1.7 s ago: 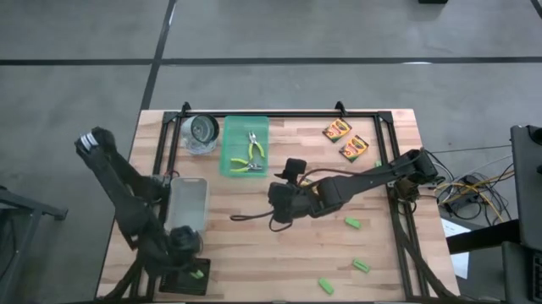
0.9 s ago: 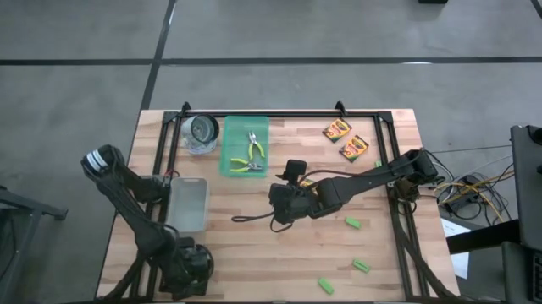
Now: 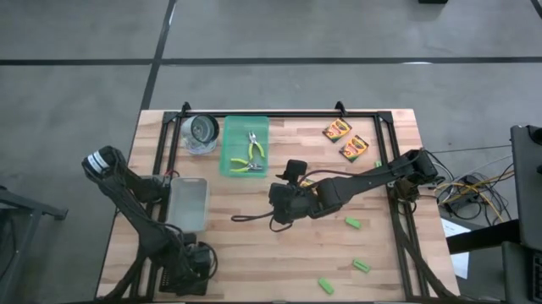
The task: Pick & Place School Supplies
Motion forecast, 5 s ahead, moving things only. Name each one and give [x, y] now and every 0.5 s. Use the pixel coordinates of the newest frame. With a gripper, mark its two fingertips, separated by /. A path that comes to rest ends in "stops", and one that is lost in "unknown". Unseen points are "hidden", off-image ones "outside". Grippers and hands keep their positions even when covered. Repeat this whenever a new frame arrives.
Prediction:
robot's left gripper: [197, 271]/[197, 274] [199, 269]/[199, 273] [204, 270]/[204, 273] [203, 270]/[204, 273] [201, 271]/[201, 274] [201, 271]/[201, 274] [202, 270]/[202, 274] [201, 268]/[202, 273] [199, 270]/[201, 278] [192, 270]/[195, 279] [214, 235]/[218, 244]

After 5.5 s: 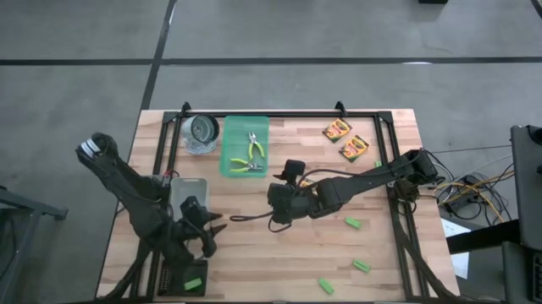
robot's left gripper: [223, 216]/[227, 225] [237, 218]/[238, 229] [240, 216]/[240, 228] [240, 213]/[240, 225] stops
robot's right gripper: [271, 189]/[274, 175] [272, 188]/[266, 179] [265, 207]/[270, 194] [285, 238]/[290, 227] [303, 256]/[310, 244] [321, 280]/[328, 269] [325, 295]/[332, 283] [322, 296]/[330, 285] [323, 292]/[331, 282] [324, 292]/[332, 282] [327, 289]/[334, 281]

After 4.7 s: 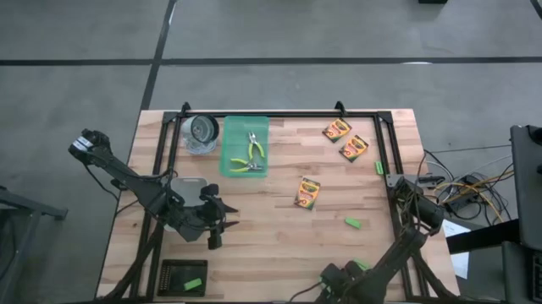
small green eraser: [326, 286] hidden hidden hidden [314, 247] [293, 233] [279, 221] [272, 218] [263, 219] stops
robot's left gripper: [238, 211]/[239, 222] [238, 211]/[239, 222] [238, 211]/[239, 222] [238, 211]/[239, 222] [247, 218]/[250, 224] [250, 219]/[253, 221] [250, 217]/[254, 218] [252, 213]/[256, 215] [253, 212]/[257, 213] stops
robot's right gripper: [323, 291]/[332, 282] [329, 287]/[334, 282] [330, 285]/[333, 283] [327, 277]/[330, 275] [313, 248]/[315, 245] [292, 233]/[294, 229] [275, 221]/[276, 218] [272, 217]/[274, 213] [263, 218]/[264, 215] [255, 214]/[256, 211] [257, 216]/[258, 212]

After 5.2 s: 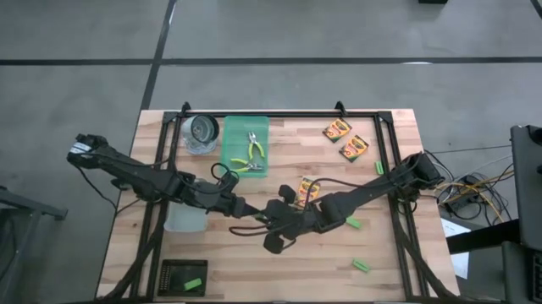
small green eraser: [261, 216] [259, 215] [259, 215] [257, 213] [246, 221] [213, 248] [191, 268] hidden hidden hidden hidden
robot's left gripper: [255, 210]/[259, 211] [257, 210]/[259, 211] [257, 210]/[258, 211] [257, 210]/[258, 211] [246, 212]/[248, 213] [219, 243]/[219, 246] [185, 271]/[185, 274] [190, 271]/[191, 274] [187, 272]/[187, 275] [186, 269]/[187, 279] [170, 275]/[172, 287]
robot's right gripper: [257, 217]/[258, 214] [256, 213]/[258, 210] [256, 215]/[258, 211] [255, 220]/[258, 209] [263, 229]/[267, 215] [270, 229]/[275, 216] stops

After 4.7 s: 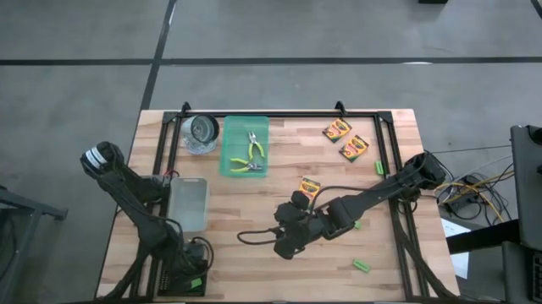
robot's left gripper: [181, 270]/[183, 282] [167, 277]/[168, 289] [183, 283]/[182, 294] [229, 239]/[229, 251] [230, 174]/[236, 183] [242, 176]/[247, 191] [257, 180]/[261, 195] [260, 176]/[264, 190] stops
robot's right gripper: [270, 229]/[274, 215] [270, 229]/[274, 215] [270, 228]/[274, 215] [285, 218]/[292, 206] [323, 207]/[330, 195] [349, 223]/[354, 211] [353, 222]/[360, 212] stops

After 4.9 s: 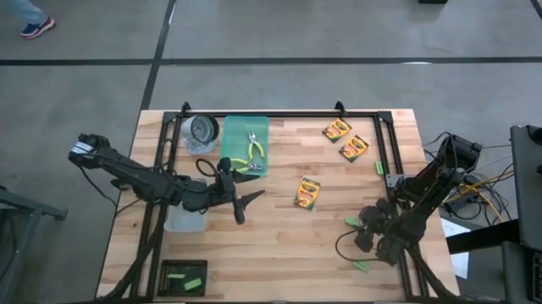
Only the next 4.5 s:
small green eraser: [352, 223] [352, 223] [352, 223] [352, 223] [348, 225] [329, 221] [313, 212] [297, 201] [287, 200] [279, 205]
robot's left gripper: [260, 176]/[265, 190] [260, 176]/[265, 189] [260, 175]/[265, 188] [260, 174]/[265, 188] [260, 172]/[266, 182] [259, 180]/[265, 179] [261, 189]/[267, 187] [263, 193]/[268, 191] [269, 192]/[273, 190] [274, 200]/[280, 198]
robot's right gripper: [353, 225]/[359, 216] [353, 228]/[358, 218] [354, 226]/[357, 221] [354, 227]/[356, 224] [348, 229]/[350, 226] [330, 225]/[332, 222] [314, 210]/[315, 206] [294, 204]/[295, 200] [290, 201]/[291, 197] [279, 209]/[280, 205]

